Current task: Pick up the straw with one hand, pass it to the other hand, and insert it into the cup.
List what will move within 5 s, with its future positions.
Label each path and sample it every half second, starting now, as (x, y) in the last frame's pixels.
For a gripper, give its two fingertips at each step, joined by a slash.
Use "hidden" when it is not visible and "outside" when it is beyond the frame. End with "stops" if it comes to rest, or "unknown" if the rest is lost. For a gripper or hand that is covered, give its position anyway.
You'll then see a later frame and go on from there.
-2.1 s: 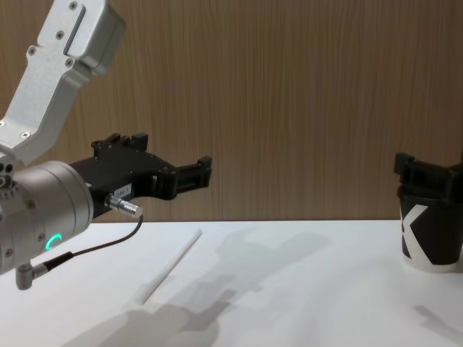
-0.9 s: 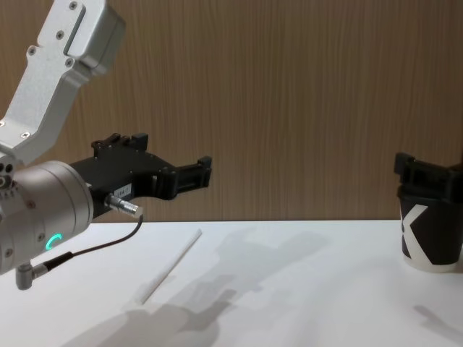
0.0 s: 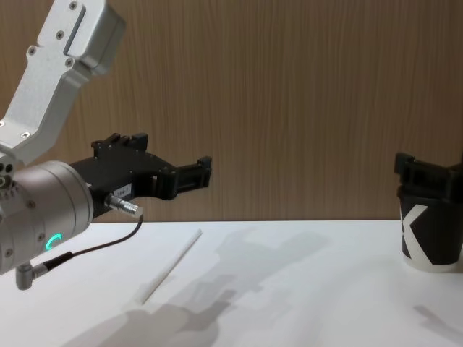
left gripper: (142, 140)/(206, 164) (142, 140)/(206, 164) (141, 141)/(206, 165) (141, 142)/(205, 166) (127, 157)/(193, 177) (102, 178)/(170, 196) (83, 199)/(154, 210) (79, 213)/(149, 216) (90, 227)/(158, 228) (102, 238)/(167, 241) (108, 248)/(172, 254)

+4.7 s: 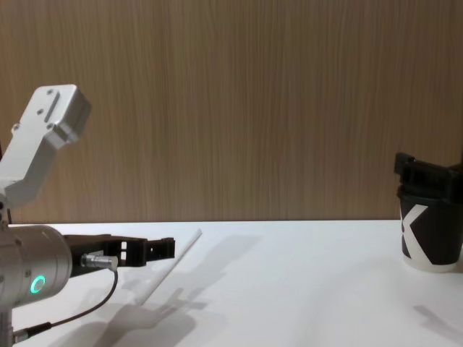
left gripper: (106, 241)/(170, 246) (109, 253)/(173, 259) (112, 263)/(175, 270) (110, 269)/(174, 273) (108, 274)/(172, 278) (106, 274)/(169, 279) (105, 273)/(168, 278) (108, 276)/(171, 281) (109, 278)/(172, 284) (112, 280)/(168, 286) (116, 281)/(162, 286)

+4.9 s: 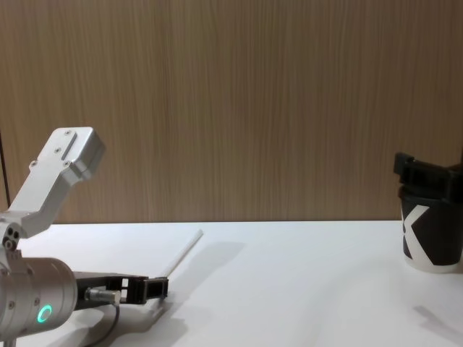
white wrapped straw: (172, 266) (172, 266) (172, 266) (172, 266) (171, 266) (170, 265) (168, 264) (166, 263) (169, 260) (193, 231) (223, 199)
left gripper: (116, 280)/(163, 286) (119, 281)/(161, 286) (122, 282)/(158, 286) (126, 283)/(156, 286) (129, 283)/(153, 286) (133, 283)/(150, 286) (140, 285)/(147, 286) (142, 285)/(146, 286) (144, 283)/(148, 285) (160, 255)/(165, 258) (181, 224)/(186, 228)

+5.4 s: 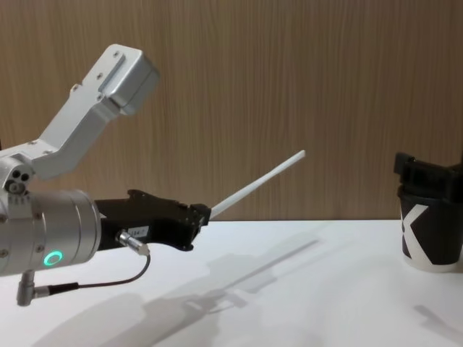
white wrapped straw: (251, 187) (280, 176) (289, 170) (298, 163) (302, 161) stops
left gripper: (203, 211)/(207, 215) (226, 200)/(229, 206) (234, 194)/(237, 200) (241, 188)/(244, 194) stops
right gripper: (401, 163)/(462, 158) (401, 163)/(462, 158) (401, 163)/(462, 158) (401, 163)/(462, 158) (384, 146)/(450, 143) (353, 109)/(415, 118) (338, 96)/(396, 122) (318, 117)/(373, 151) (301, 131)/(355, 167) (299, 136)/(350, 175) (297, 141)/(345, 183)

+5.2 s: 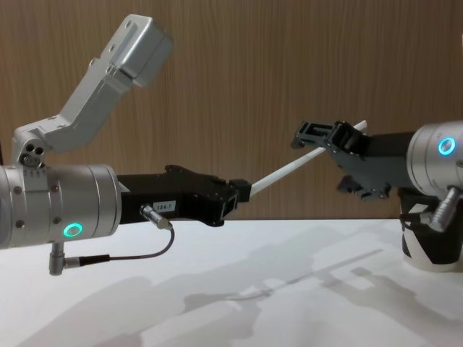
white wrapped straw: (302, 161) (302, 161) (302, 161) (302, 161) (303, 161) (303, 161) (303, 161) (303, 165) (313, 145) (353, 103) (397, 62)
left gripper: (244, 187)/(247, 192) (244, 187)/(247, 192) (244, 187)/(247, 192) (244, 187)/(247, 192) (244, 187)/(247, 192) (244, 187)/(247, 192) (244, 187)/(247, 192) (240, 184)/(253, 195) (233, 180)/(265, 200) (228, 178)/(270, 204) (224, 176)/(273, 205)
right gripper: (297, 142)/(343, 186) (293, 136)/(338, 182) (298, 140)/(330, 173) (305, 147)/(320, 162) (310, 151)/(315, 156) (311, 152)/(315, 155) (311, 152)/(315, 155) (312, 148)/(316, 153) (322, 128)/(327, 133) (365, 85)/(369, 90) (410, 41)/(415, 46)

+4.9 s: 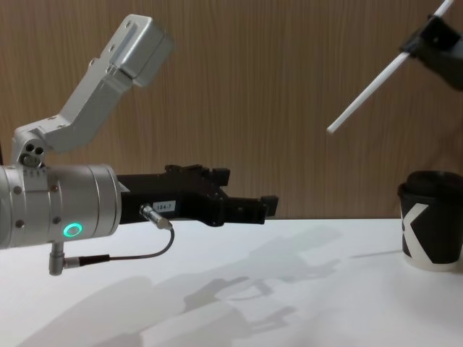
white wrapped straw: (391, 67) (419, 43) (421, 45) (425, 50) (434, 61) (442, 70) (447, 69) (448, 69) (452, 68) (457, 70) (456, 75)
right gripper: (404, 47)/(409, 52) (433, 18)/(438, 22) (434, 14)/(440, 19) (437, 16)/(444, 20) (446, 26)/(453, 29) (453, 33)/(460, 36) (456, 34)/(462, 37) (457, 34)/(462, 37) (460, 33)/(462, 36) (462, 33)/(462, 36) (461, 37)/(462, 39)

